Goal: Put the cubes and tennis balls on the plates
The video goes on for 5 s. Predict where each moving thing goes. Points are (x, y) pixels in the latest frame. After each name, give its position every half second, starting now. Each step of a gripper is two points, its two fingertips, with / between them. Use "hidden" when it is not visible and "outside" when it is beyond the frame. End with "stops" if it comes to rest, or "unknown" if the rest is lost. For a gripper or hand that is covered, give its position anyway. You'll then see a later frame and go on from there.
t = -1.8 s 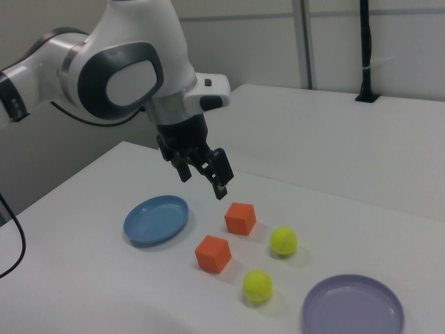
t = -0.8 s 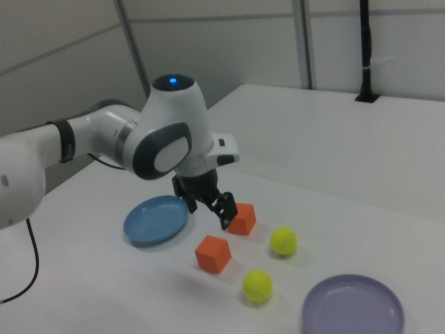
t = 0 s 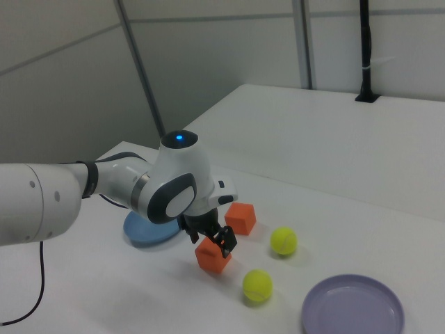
orange cube: (213, 254) (212, 253) (212, 253) (198, 240) (172, 217) (156, 204) (156, 208) (157, 212) stops
gripper: (226, 255)/(197, 242) (224, 259)/(196, 246) (224, 261)/(201, 250) (214, 232)/(194, 225) (176, 197)/(157, 193) (163, 209)/(145, 207) (165, 213)/(143, 208) (187, 186)/(162, 178) (235, 193)/(206, 185) (245, 215)/(217, 208) (253, 222)/(224, 216)

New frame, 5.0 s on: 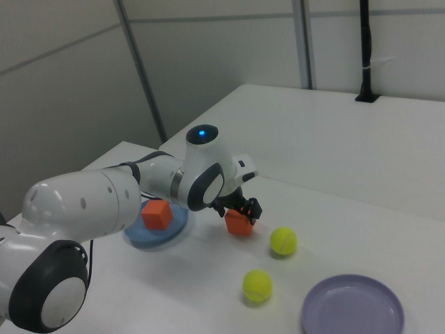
orange cube: (240, 220) (212, 190) (186, 180) (161, 197) (152, 204) (151, 204) (151, 204) (151, 203) (152, 203) hidden hidden
yellow tennis ball: (257, 285) (257, 285) (257, 285) (257, 285) (257, 285) (257, 285) (257, 285) (257, 285) (257, 285) (258, 285) (268, 285)
gripper: (253, 223)/(225, 216) (247, 203)/(227, 198) (172, 180)/(154, 175) (161, 205)/(145, 201) (163, 205)/(146, 201) (161, 200)/(138, 194) (170, 167)/(145, 156) (245, 227)/(219, 209) (261, 276)/(235, 254) (270, 294)/(244, 272) (270, 296)/(252, 280)

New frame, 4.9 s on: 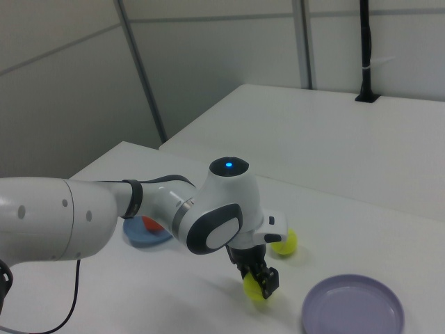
yellow tennis ball: (258, 285) (306, 282) (331, 287) (335, 293) (334, 291) stops
yellow tennis ball: (284, 241) (284, 241) hidden hidden hidden (284, 241) (308, 245) (338, 251) (359, 262) (362, 281) (366, 301)
gripper: (268, 297)/(248, 280) (312, 295)/(293, 275) (343, 307)/(323, 285) (351, 289)/(323, 260) (306, 236)/(278, 215) (294, 246)/(268, 227) (292, 249)/(273, 236) (338, 231)/(318, 213) (369, 289)/(349, 266) (382, 309)/(363, 284) (374, 295)/(344, 261)

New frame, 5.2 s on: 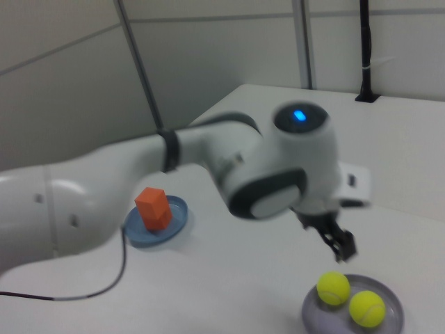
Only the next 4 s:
gripper: (338, 257)/(307, 227) (261, 213)/(231, 191) (223, 193)/(195, 176) (218, 195)/(190, 178) (214, 193)/(186, 176) (213, 192)/(185, 175) stops

